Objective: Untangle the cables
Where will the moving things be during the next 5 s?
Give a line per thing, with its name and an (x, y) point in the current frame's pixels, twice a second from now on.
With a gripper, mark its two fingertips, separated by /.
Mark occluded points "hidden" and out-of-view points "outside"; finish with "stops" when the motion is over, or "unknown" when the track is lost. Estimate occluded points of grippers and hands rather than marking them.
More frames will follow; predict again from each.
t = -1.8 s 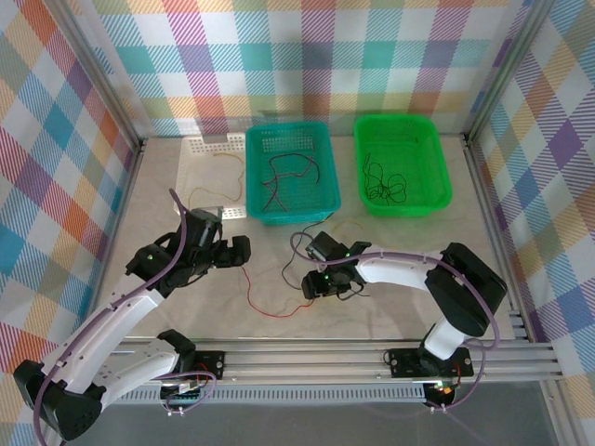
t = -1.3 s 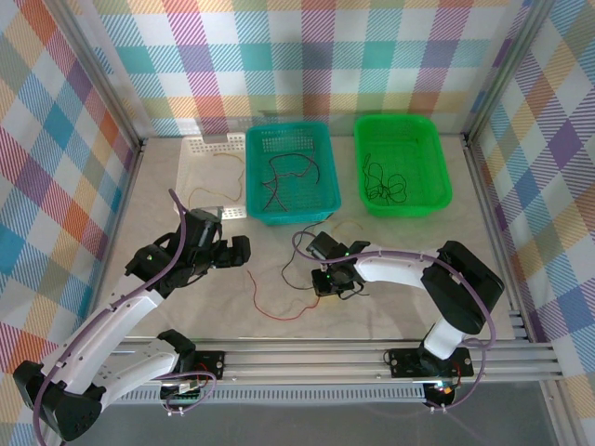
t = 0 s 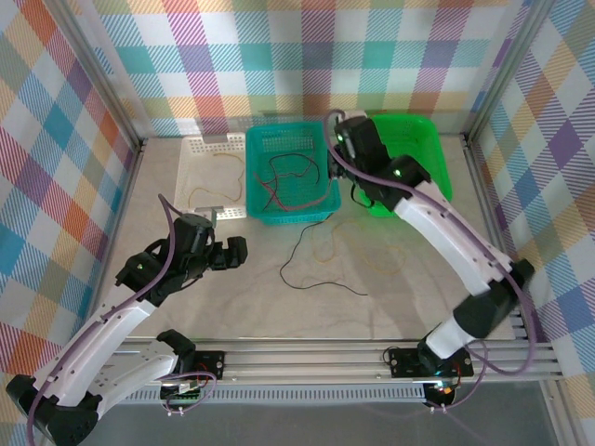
red cable: (309, 191) (315, 167) (293, 186) (292, 192) (294, 192) stops
robot's right gripper: (342, 151)/(342, 151) (327, 133)/(327, 133) (299, 184)/(300, 183) (293, 196)/(300, 192) (285, 167)/(304, 158) (295, 184)/(314, 176) (327, 190)/(346, 187) (330, 169)/(346, 174) (329, 159)/(341, 165) (331, 164)/(340, 169) (334, 158)/(340, 161)

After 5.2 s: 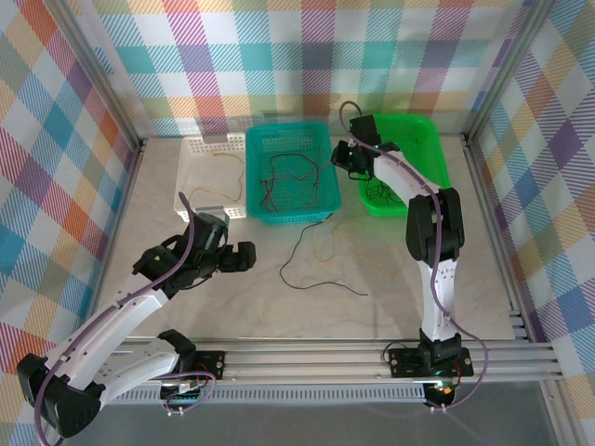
black cable: (312, 264) (312, 264) (312, 264) (312, 264) (312, 264) (312, 264) (312, 264) (312, 264) (312, 264) (312, 264) (317, 253)
robot's left gripper: (214, 253)/(248, 252) (214, 253)/(248, 252) (214, 253)/(249, 252) (214, 253)/(249, 252) (214, 253)/(249, 252) (214, 253)/(249, 252) (214, 253)/(249, 252) (224, 259)/(258, 260) (250, 276)/(282, 283) (266, 280)/(292, 284) (280, 275)/(280, 275)
robot's right gripper: (336, 158)/(341, 160) (332, 156)/(340, 159) (334, 152)/(336, 152) (329, 152)/(330, 152) (299, 164)/(300, 164) (297, 181)/(298, 181) (295, 150)/(308, 152) (335, 205)/(354, 205) (354, 249)/(374, 249) (363, 236)/(385, 237) (370, 236)/(401, 236)

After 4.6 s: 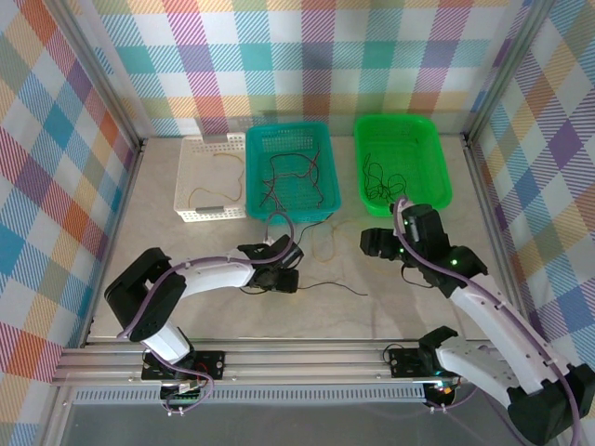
black cable: (312, 264) (318, 250) (325, 236) (349, 209) (383, 177) (387, 159) (385, 158) (383, 167) stops
robot's left gripper: (267, 280)/(290, 283) (281, 274)/(281, 274) (293, 239)/(293, 239) (327, 182)/(327, 182) (366, 155)/(366, 155) (366, 133)/(366, 133) (362, 152)/(362, 152) (364, 165)/(371, 166) (356, 134)/(386, 137) (274, 141)/(315, 143) (190, 211)/(232, 211)
robot's right gripper: (364, 236)/(388, 237) (372, 236)/(404, 235) (394, 238)/(429, 241) (418, 238)/(454, 243) (433, 244)/(469, 248) (430, 245)/(467, 248) (422, 248)/(458, 249) (417, 249)/(453, 250) (393, 249)/(428, 251) (352, 260)/(383, 262) (345, 243)/(364, 243)

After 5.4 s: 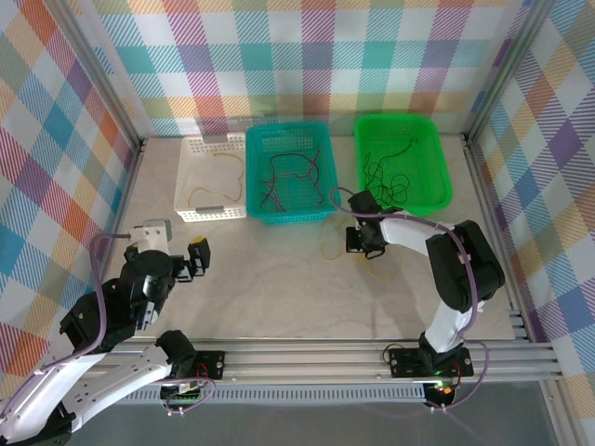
yellow cable: (354, 245) (312, 217) (275, 214) (239, 228) (228, 244) (223, 244) (217, 218) (211, 192) (207, 181) (208, 177) (214, 179)
robot's left gripper: (157, 240)/(199, 238) (149, 250)/(192, 247) (174, 246)/(212, 249) (184, 243)/(212, 256) (193, 238)/(221, 252) (208, 238)/(208, 239) (208, 205)/(209, 205) (194, 149)/(195, 149) (182, 127)/(182, 127) (196, 150)/(196, 150) (209, 166)/(211, 165)
robot's right gripper: (355, 246)/(356, 246) (330, 212)/(331, 212) (264, 178)/(265, 178) (240, 202)/(241, 202) (229, 230)/(229, 229) (230, 242)/(230, 241) (224, 253)/(231, 245) (258, 241)/(277, 223) (306, 242)/(327, 220) (323, 263)/(340, 240) (328, 267)/(349, 244)

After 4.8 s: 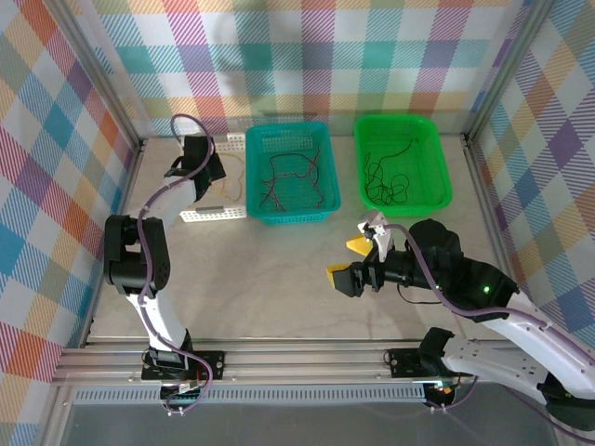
robot's left gripper: (208, 167)/(208, 167) (212, 174)/(219, 171) (210, 170)/(225, 163) (207, 166)/(226, 157) (214, 171)/(232, 163) (219, 192)/(235, 184) (192, 190)/(209, 180) (189, 169)/(213, 152) (176, 185)/(207, 168) (175, 225)/(209, 212) (177, 225)/(213, 215)
robot's right gripper: (328, 269)/(346, 245) (332, 268)/(355, 246) (339, 267)/(363, 247) (342, 268)/(368, 248) (342, 270)/(367, 250) (342, 271)/(367, 252) (345, 273)/(370, 254) (350, 258)/(381, 245) (393, 204)/(429, 210) (409, 207)/(443, 216) (402, 213)/(434, 216)

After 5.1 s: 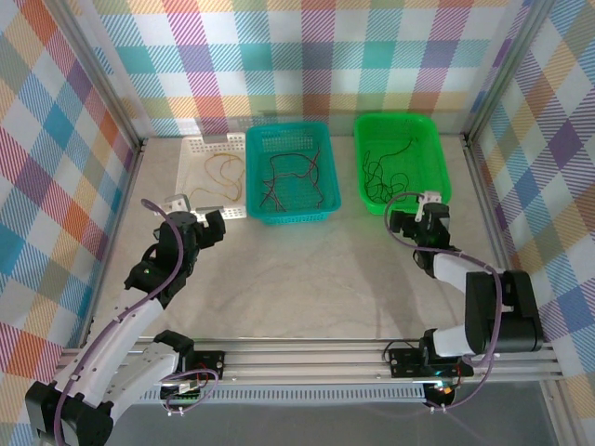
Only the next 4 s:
robot's left gripper: (177, 225)/(212, 215) (177, 228)/(213, 218) (179, 231)/(214, 222) (173, 237)/(207, 228) (177, 238)/(210, 231) (184, 226)/(214, 219) (179, 230)/(209, 222) (185, 224)/(216, 219) (185, 223)/(217, 219)

